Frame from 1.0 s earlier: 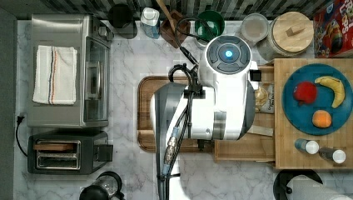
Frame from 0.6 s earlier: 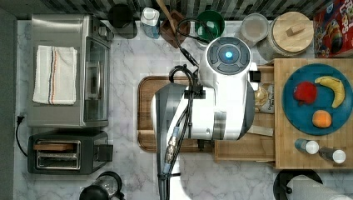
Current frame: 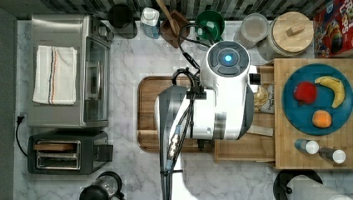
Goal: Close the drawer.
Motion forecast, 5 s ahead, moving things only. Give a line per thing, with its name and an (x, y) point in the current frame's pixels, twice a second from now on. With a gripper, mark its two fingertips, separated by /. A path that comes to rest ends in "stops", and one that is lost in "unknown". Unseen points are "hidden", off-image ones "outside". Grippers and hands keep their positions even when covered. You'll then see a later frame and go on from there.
wooden drawer with black handle: (245, 113) (245, 113) (245, 113) (245, 113) (245, 113) (245, 113) (251, 113) (265, 113) (285, 113) (294, 113) (296, 113)
gripper: (218, 99)/(207, 90) (211, 104)/(188, 88) (190, 93)/(173, 85) (165, 98)/(161, 97) (176, 105)/(171, 105) (191, 115)/(187, 115) (202, 114)/(198, 114) (221, 113)/(217, 114) (241, 112)/(237, 113) (260, 109)/(255, 110) (259, 108)/(255, 108)

